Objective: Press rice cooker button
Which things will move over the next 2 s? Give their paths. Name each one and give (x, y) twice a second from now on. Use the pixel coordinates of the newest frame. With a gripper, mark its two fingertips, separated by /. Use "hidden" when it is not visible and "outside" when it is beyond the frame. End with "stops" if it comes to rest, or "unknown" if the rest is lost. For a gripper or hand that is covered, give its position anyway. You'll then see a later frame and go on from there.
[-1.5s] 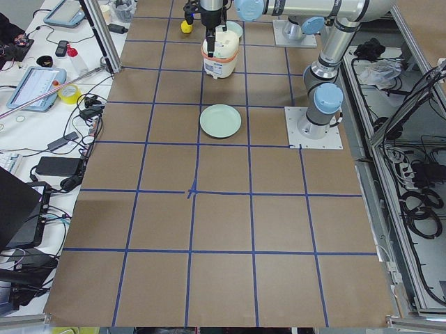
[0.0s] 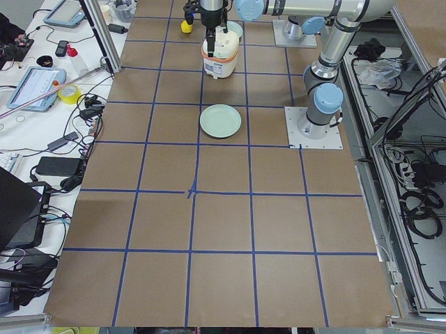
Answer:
right gripper: (226, 33)/(226, 31) (223, 29)/(223, 27) (221, 25)/(221, 24) (220, 22)/(220, 21) outside

